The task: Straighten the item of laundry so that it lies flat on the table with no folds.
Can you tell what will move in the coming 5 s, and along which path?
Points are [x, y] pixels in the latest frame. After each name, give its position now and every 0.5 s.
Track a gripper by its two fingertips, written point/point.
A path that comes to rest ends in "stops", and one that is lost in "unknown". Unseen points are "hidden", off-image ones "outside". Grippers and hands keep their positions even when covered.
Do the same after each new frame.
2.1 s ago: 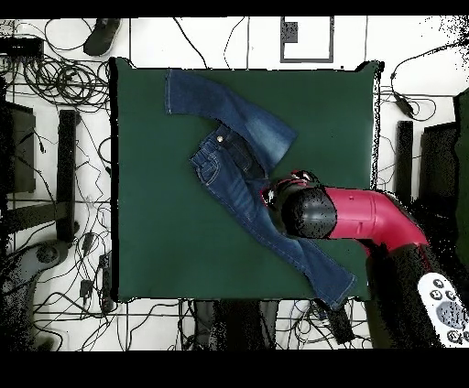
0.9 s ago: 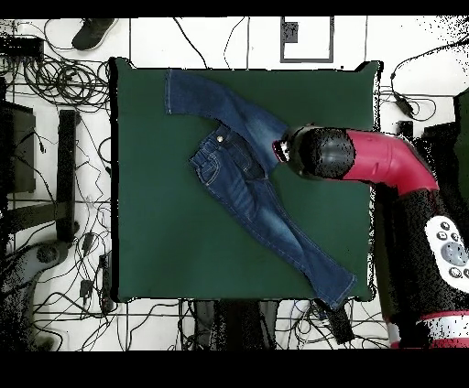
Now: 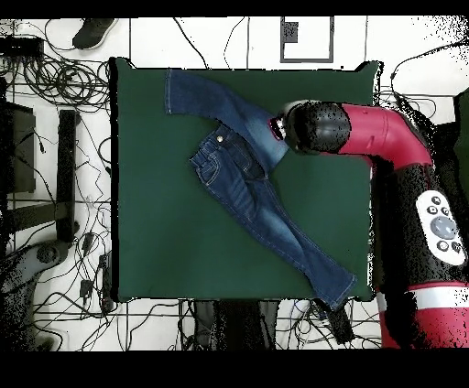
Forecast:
gripper: [291, 114]/[291, 114] [277, 102]/[277, 102] [256, 90]/[256, 90] [231, 79]/[231, 79] [211, 82]/[225, 72] [211, 94]/[224, 84] [216, 99]/[228, 89] [223, 107]/[234, 97] [221, 113]/[232, 103] [221, 117]/[232, 108] [222, 119]/[233, 112]

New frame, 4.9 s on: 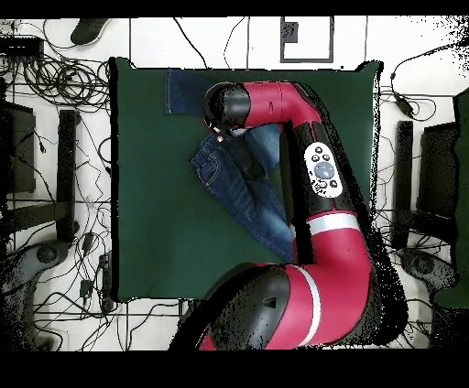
blue jeans: [253, 171] [253, 171] [253, 171] [257, 173] [266, 177] [272, 182] [274, 185] [277, 189] [279, 193] stops
gripper: [221, 120]/[233, 111] [227, 116]/[227, 116] [227, 116]/[227, 116] [243, 114]/[243, 114] [281, 122]/[281, 122] [303, 137]/[303, 137] [308, 157]/[308, 157] [320, 170]/[320, 170] [334, 181]/[334, 181] [331, 189]/[331, 189] [328, 202]/[328, 202]

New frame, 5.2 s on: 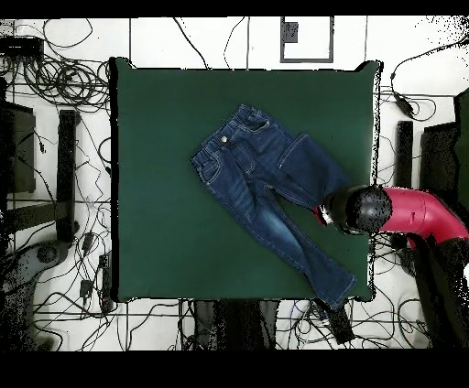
gripper: [329, 206]/[329, 206] [328, 214]/[341, 208] [343, 209]/[357, 202] [335, 182]/[349, 174] [316, 153]/[330, 144] [299, 153]/[311, 144] [287, 160]/[298, 152] [279, 165]/[289, 157] [278, 168]/[289, 159] [284, 166]/[286, 164] [286, 165]/[286, 165]

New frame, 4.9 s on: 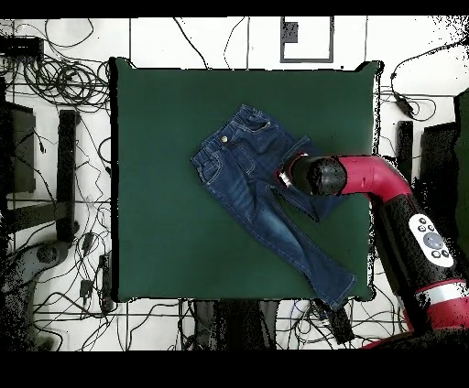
blue jeans: [278, 197] [278, 197] [279, 197] [281, 199] [282, 199] [283, 200] [283, 201] [283, 201] [284, 201] stops
gripper: [286, 165]/[286, 165] [291, 168]/[291, 168] [336, 184]/[336, 184] [367, 198]/[367, 198] [375, 213]/[375, 213] [380, 225]/[380, 225] [379, 230]/[379, 230] [379, 237]/[379, 237] [386, 250]/[386, 250] [386, 258]/[394, 251] [385, 267]/[398, 258]

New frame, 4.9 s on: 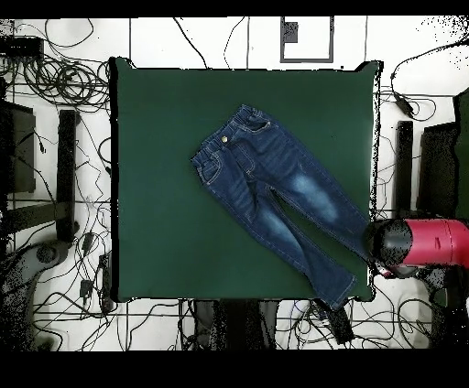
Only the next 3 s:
gripper: [386, 265]/[398, 257] [383, 265]/[395, 257] [375, 263]/[388, 255] [352, 235]/[365, 228] [336, 211]/[349, 204] [322, 205]/[334, 198] [319, 202]/[332, 195]

